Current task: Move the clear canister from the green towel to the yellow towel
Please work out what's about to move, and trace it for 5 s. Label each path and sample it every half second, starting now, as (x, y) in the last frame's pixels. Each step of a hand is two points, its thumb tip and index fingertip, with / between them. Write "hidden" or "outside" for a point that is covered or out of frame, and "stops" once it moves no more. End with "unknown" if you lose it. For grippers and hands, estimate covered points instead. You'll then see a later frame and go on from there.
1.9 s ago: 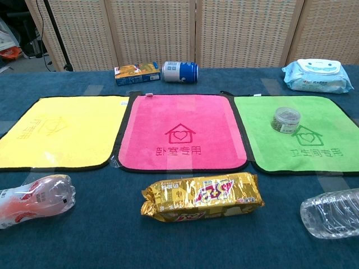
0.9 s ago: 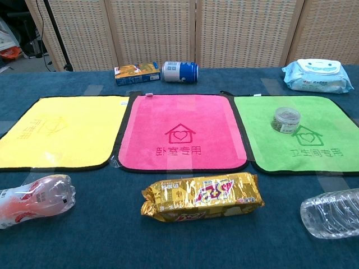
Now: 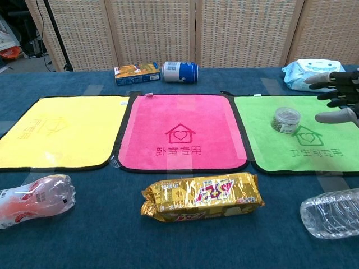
small clear plastic canister: (286, 120) (286, 120) (286, 120) (286, 120) (271, 121) (257, 122) (239, 126) (220, 131) (202, 134) (182, 138) (175, 140)
right robot hand: (316, 118)/(305, 81) (302, 114)/(298, 88) (302, 124)/(304, 99) (294, 132)/(295, 107) (280, 138)/(277, 111) (267, 145)/(263, 115) (248, 150)/(245, 119) (229, 156)/(225, 124) (209, 163)/(207, 129) (187, 171)/(187, 134) (197, 159)/(197, 123)

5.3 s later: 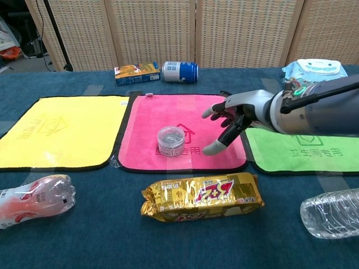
small clear plastic canister: (171, 141) (171, 141) (171, 141) (171, 141) (171, 141) (171, 141) (171, 141) (171, 141) (166, 140) (149, 133) (133, 126)
left robot hand: outside outside outside (0, 174)/(24, 118) (18, 157)/(78, 104) (88, 141)/(138, 115) (143, 140)/(181, 129) (157, 151)/(193, 144) (149, 156)/(183, 150) (129, 150)/(162, 144) (111, 144)/(144, 137)
right robot hand: (204, 151)/(203, 117) (271, 133)/(259, 92) (358, 104)/(349, 63) outside outside outside outside outside outside outside outside

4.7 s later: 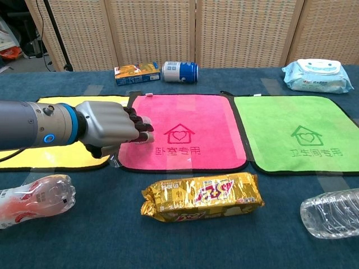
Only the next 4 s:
small clear plastic canister: (140, 130) (126, 124) (110, 117) (101, 113) (97, 114) stops
left robot hand: (120, 146)/(152, 140) (104, 141)/(137, 132) (82, 131)/(114, 115) (66, 127)/(98, 112) (51, 123)/(84, 115) (66, 118)/(98, 107) (73, 132)/(109, 91) (30, 143)/(59, 76) outside

